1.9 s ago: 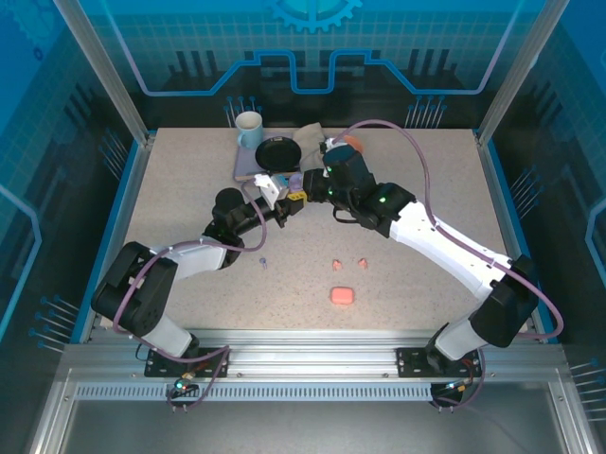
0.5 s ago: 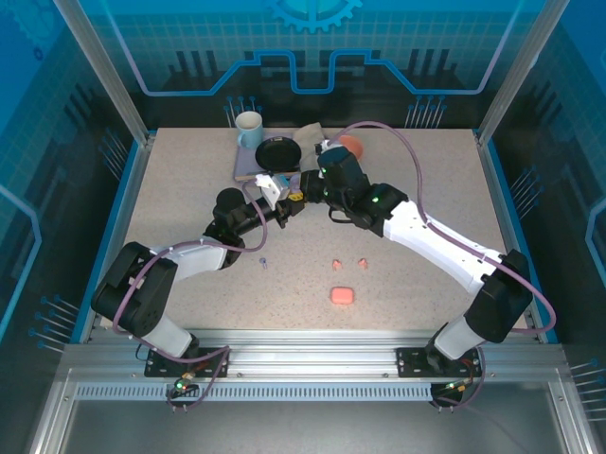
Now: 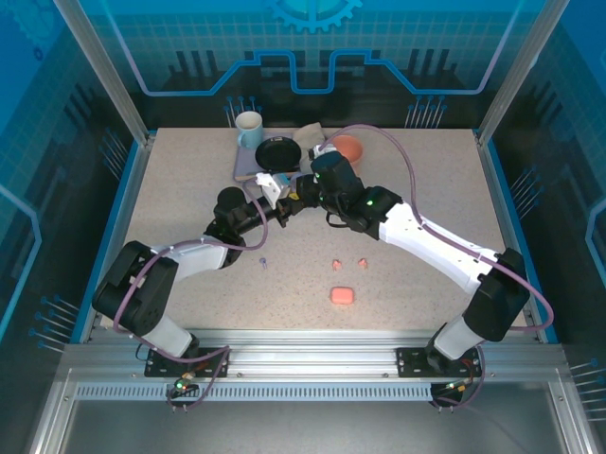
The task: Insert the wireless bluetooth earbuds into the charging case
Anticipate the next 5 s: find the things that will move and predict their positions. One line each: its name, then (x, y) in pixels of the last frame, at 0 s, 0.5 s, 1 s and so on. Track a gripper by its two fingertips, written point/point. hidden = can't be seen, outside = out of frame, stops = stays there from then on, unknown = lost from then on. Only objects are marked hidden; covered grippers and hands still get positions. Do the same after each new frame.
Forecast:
purple round charging case: (296, 183) hidden (299, 180) (272, 162) (257, 155) (242, 149) (243, 149) (243, 149) (243, 149) (245, 150) (252, 156)
robot's left gripper: (305, 185)/(309, 191) (305, 184)/(309, 189) (304, 182)/(308, 187) (276, 163)/(282, 168) (254, 152)/(260, 155) (247, 150)/(253, 153) (247, 151)/(253, 153) (247, 151)/(253, 154) (248, 151)/(254, 154) (248, 152)/(254, 154) (256, 155)/(261, 158)
robot's right gripper: (301, 183)/(307, 182) (295, 180)/(314, 180) (319, 169)/(339, 173) (300, 241)/(320, 240) (268, 269)/(284, 263) (257, 267)/(270, 261) (258, 265)/(269, 260) (260, 264)/(269, 260) (263, 262)/(268, 260) (279, 259)/(283, 258) (307, 244)/(312, 244)

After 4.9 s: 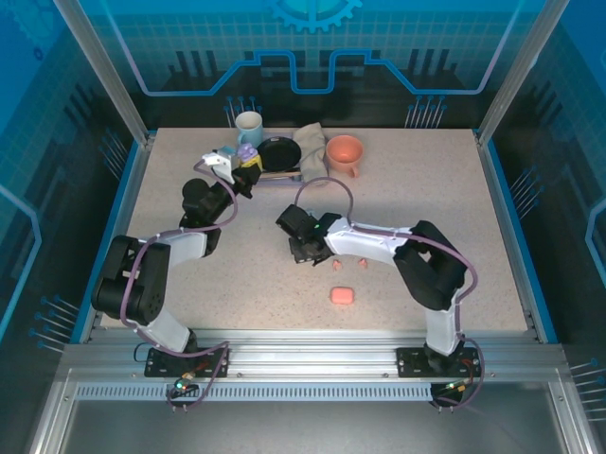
purple round charging case: (247, 152) (271, 173) hidden hidden hidden hidden (301, 181) (300, 181) (300, 180) (299, 180) hidden
robot's left gripper: (252, 154)/(258, 157) (277, 175)/(282, 179) (302, 194)/(306, 199) (309, 191)/(313, 196) (309, 187)/(313, 192) stops
robot's right gripper: (305, 250)/(309, 250) (319, 207)/(323, 207) (310, 178)/(315, 177) (296, 175)/(301, 173) (299, 176)/(303, 174) (302, 179)/(306, 177) (305, 176)/(308, 175) (304, 180)/(307, 179) (302, 179)/(305, 178) (302, 181)/(306, 179) (298, 183)/(307, 180)

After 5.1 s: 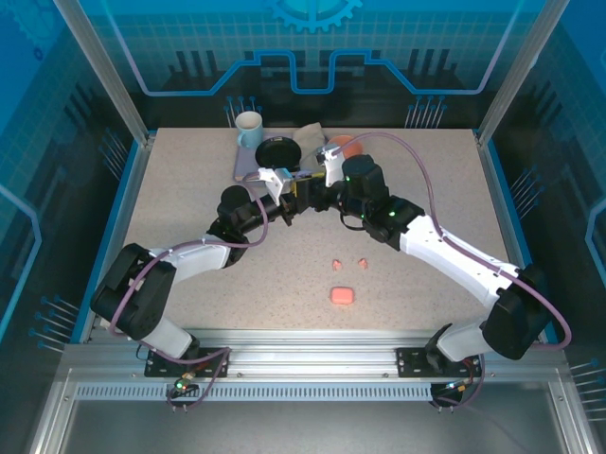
purple round charging case: hidden hidden hidden hidden hidden hidden hidden (303, 175) (305, 177) (308, 181) (311, 185)
robot's right gripper: (298, 183)/(308, 179) (304, 172)/(317, 169) (302, 157)/(327, 152) (297, 173)/(325, 167) (299, 174)/(327, 168) (297, 176)/(325, 169) (296, 181)/(324, 174) (305, 170)/(332, 168) (317, 159)/(343, 159) (308, 145)/(334, 148) (313, 167)/(338, 169)

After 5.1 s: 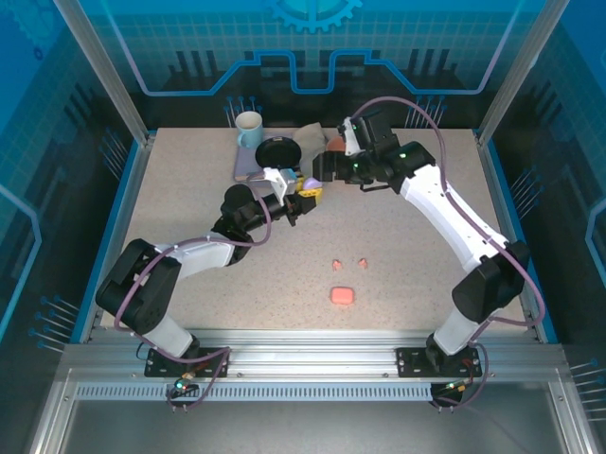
purple round charging case: (312, 185) hidden hidden hidden (291, 231) stops
robot's left gripper: (316, 183)/(320, 188) (306, 189)/(311, 192) (301, 237)/(306, 235) (291, 240)/(299, 236) (265, 233)/(287, 220) (225, 209)/(253, 197) (218, 222)/(246, 209) (225, 222)/(252, 210) (231, 223)/(258, 211) (237, 220)/(263, 210) (234, 217)/(260, 204)
robot's right gripper: (316, 172)/(342, 173) (340, 185)/(366, 191) (350, 217)/(376, 225) (349, 233)/(377, 239) (349, 258)/(380, 262) (341, 286)/(373, 286) (331, 289)/(362, 289) (334, 291)/(366, 284) (355, 308)/(386, 301) (339, 296)/(369, 289) (325, 291)/(358, 286)

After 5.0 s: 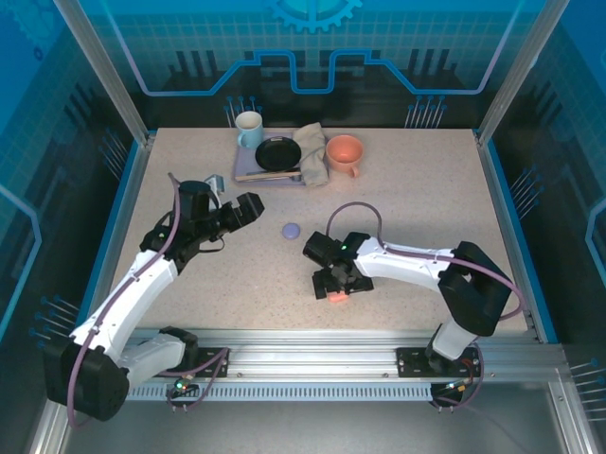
pink rectangular charging case: (337, 294) (336, 294) (333, 289) (330, 285) (312, 242) (306, 224) (300, 219) (300, 218) (300, 217) (302, 214) (298, 201)
robot's left gripper: (234, 217)/(260, 204) (234, 218)/(259, 203) (236, 221)/(261, 206) (236, 223)/(261, 207) (240, 240)/(263, 226) (265, 240)/(283, 234) (286, 231)/(301, 227) (295, 222)/(305, 219) (299, 220)/(302, 219) (300, 217)/(304, 216) (290, 203)/(293, 203)
robot's right gripper: (326, 291)/(358, 286) (323, 295)/(352, 289) (328, 294)/(349, 291) (329, 295)/(348, 292) (302, 239)/(321, 244) (300, 217)/(314, 229) (294, 211)/(307, 224) (294, 209)/(305, 223) (295, 208)/(306, 222) (298, 193)/(315, 214) (325, 195)/(342, 203)

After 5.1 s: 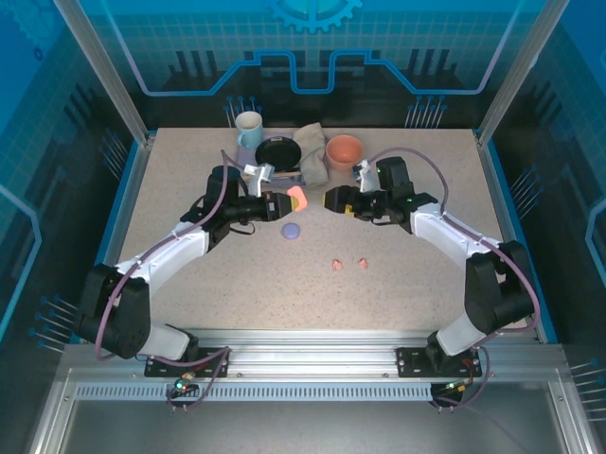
pink rectangular charging case: (296, 199) (299, 206) (300, 205) (301, 203) (303, 201) (304, 199) (305, 195) (308, 188) (312, 197) (303, 211) (299, 215)
robot's left gripper: (293, 203)/(296, 203) (296, 211)/(299, 211) (296, 211)/(298, 211) (296, 208)/(299, 208) (299, 206)/(301, 206) (300, 204)/(302, 204) (299, 202)/(303, 202) (288, 185)/(300, 186) (287, 201)/(302, 202) (291, 208)/(300, 208) (292, 217)/(298, 216)
robot's right gripper: (323, 202)/(339, 207) (308, 208)/(320, 207) (312, 205)/(324, 205) (325, 200)/(334, 203) (315, 207)/(321, 208) (310, 204)/(313, 205) (310, 204)/(310, 204) (316, 193)/(316, 193) (321, 198)/(321, 198) (310, 209)/(310, 209) (304, 213)/(304, 213)

